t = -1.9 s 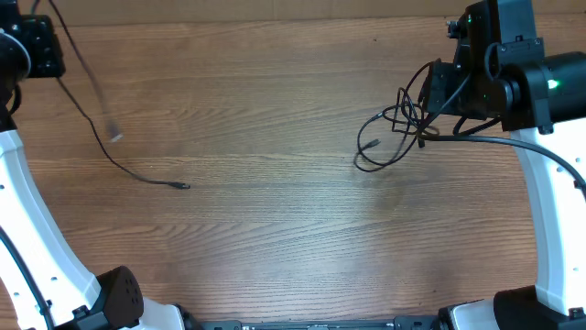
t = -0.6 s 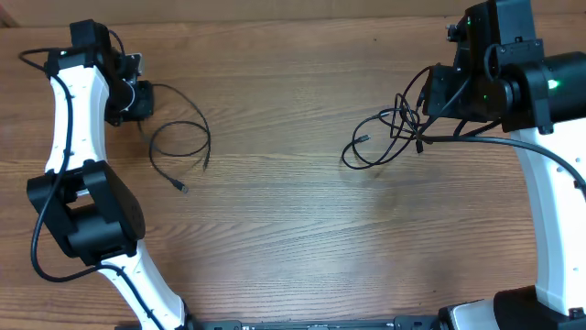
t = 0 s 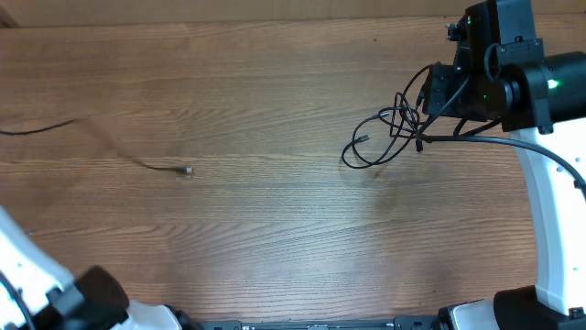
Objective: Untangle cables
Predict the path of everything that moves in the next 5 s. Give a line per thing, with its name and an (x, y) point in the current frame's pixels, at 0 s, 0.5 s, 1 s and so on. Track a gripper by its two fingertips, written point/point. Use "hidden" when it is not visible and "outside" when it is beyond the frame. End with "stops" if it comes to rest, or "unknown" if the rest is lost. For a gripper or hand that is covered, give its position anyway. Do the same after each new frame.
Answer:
thin black cable: (87, 142) hidden hidden (13, 146) (38, 158) (48, 155) (53, 154) stops
long black cable: (381, 137) (381, 136) (381, 136) (381, 136) (381, 136) (381, 137) (381, 138) (381, 140) (383, 148) stops
curly black USB cable: (408, 110) (408, 109) (408, 109) (408, 109) (408, 109) (408, 111) (408, 112) (409, 115) (411, 124) (410, 122) (410, 118)
robot's left gripper: outside outside outside outside outside outside (11, 114)/(12, 114) (3, 132)/(32, 106) (5, 120)/(33, 91) outside (136, 38)/(186, 48)

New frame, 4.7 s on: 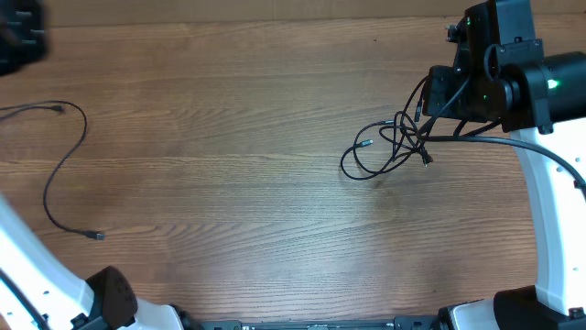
long black cable: (383, 148) (384, 144) (385, 140) (376, 140) (377, 142) (354, 137) (313, 113) (271, 88) (214, 82) (146, 87) hidden
curly black USB cable: (410, 122) (409, 115) (408, 108) (401, 109) (400, 113) (390, 114) (379, 103) (367, 92) (356, 89) (346, 92) (368, 89)
robot's left gripper: (2, 24)/(60, 8) (210, 51)/(245, 70) (334, 84)/(345, 102) (383, 96)/(384, 117) (378, 110)/(378, 111) (339, 84)/(339, 84) (230, 42)/(230, 42) (184, 46)/(185, 46) (94, 53)/(94, 53) outside outside
robot's right gripper: (433, 97)/(433, 97) (433, 87)/(433, 87) (429, 89)/(429, 89) (414, 90)/(415, 90) (413, 88)/(414, 88) (425, 89)/(425, 89) (424, 88)/(424, 88) (421, 87)/(421, 87) (412, 88)/(412, 88) (415, 88)/(415, 88) (417, 88)/(417, 88)

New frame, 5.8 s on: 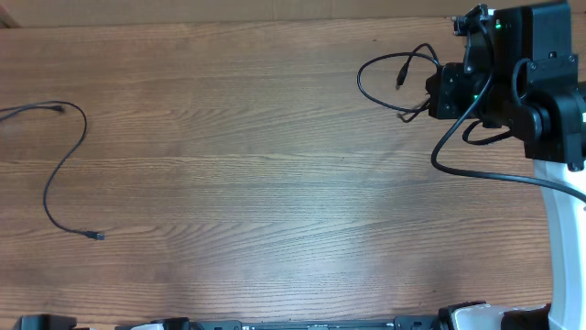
long black cable: hidden hidden hidden (66, 147) (89, 69) (113, 57) (138, 62) (153, 65) stops
curly black USB cable: (403, 85) (401, 89) (400, 93) (398, 96) (395, 99) (393, 101) (392, 103) (391, 104) (389, 102) (374, 101) (305, 118)
robot's left gripper: outside outside outside outside outside outside outside (98, 14)/(119, 9) outside outside outside/(93, 31)
robot's right gripper: (431, 85)/(431, 85) (431, 85)/(431, 85) (431, 85)/(431, 85) (431, 86)/(431, 86) (428, 87)/(428, 87) (424, 90)/(424, 90) (421, 91)/(421, 91) (421, 91)/(421, 91) (420, 88)/(421, 88) (416, 86)/(416, 86) (316, 110)/(316, 110)

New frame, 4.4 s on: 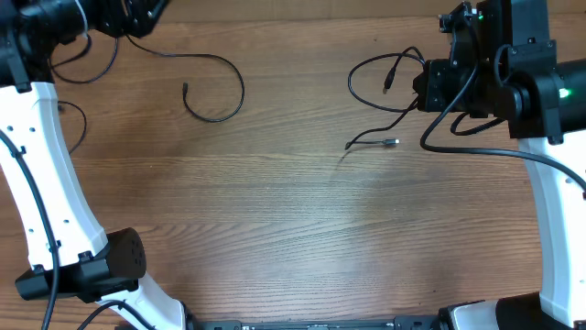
curly black USB cable: (386, 98) (322, 111) (235, 147) (198, 121) (191, 145) (184, 169) (178, 193) (183, 197) stops
robot's left gripper: outside (25, 2)/(113, 18) outside/(21, 75) outside/(17, 86) outside/(31, 66) outside/(37, 60) outside/(41, 60) outside/(46, 56) (58, 16)/(141, 39) (87, 94)/(183, 138) (64, 165)/(148, 179)
robot's right gripper: (418, 85)/(418, 85) (343, 103)/(343, 103) (261, 124)/(261, 124) (221, 103)/(221, 103) (186, 162)/(186, 162) (190, 181)/(190, 181) (177, 194)/(205, 176) (198, 158)/(235, 143) (333, 93)/(386, 87) (431, 120)/(499, 130) (458, 158)/(525, 170)

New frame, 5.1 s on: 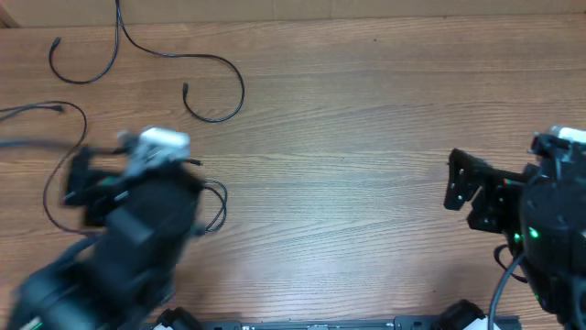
robot's left gripper: (99, 148)/(174, 162) (202, 78)/(263, 107) (219, 25)/(269, 60) (177, 32)/(228, 62) (105, 85)/(173, 106) (112, 88)/(172, 104) (148, 145)/(195, 161) (154, 162)/(199, 177) (153, 174)/(200, 189) (162, 204)/(211, 222) (176, 225)/(220, 244)
robot's right gripper: (453, 156)/(521, 168) (424, 150)/(490, 156) (407, 149)/(471, 152) (391, 145)/(453, 146) (380, 139)/(440, 139) (376, 139)/(436, 138) (374, 138)/(434, 132) (373, 136)/(433, 128) (366, 132)/(425, 124) (360, 131)/(419, 123) (360, 131)/(419, 123)

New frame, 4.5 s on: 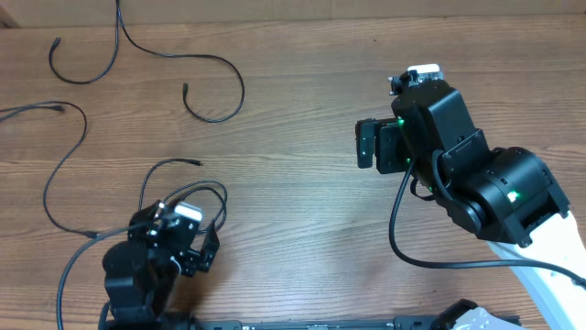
robot's left gripper: (162, 204)/(211, 222) (176, 225)/(220, 244) (177, 230)/(221, 248) (177, 230)/(221, 248) (178, 230)/(221, 249) (178, 230)/(221, 249) (178, 230)/(221, 249) (178, 230)/(221, 249) (178, 230)/(221, 249) (178, 230)/(221, 249) (181, 193)/(228, 215)
robot's right gripper: (360, 131)/(419, 123) (360, 131)/(419, 123) (360, 131)/(419, 123) (360, 130)/(419, 122) (428, 73)/(480, 70) (418, 171)/(460, 167) (428, 180)/(469, 185) (433, 180)/(475, 186) stops

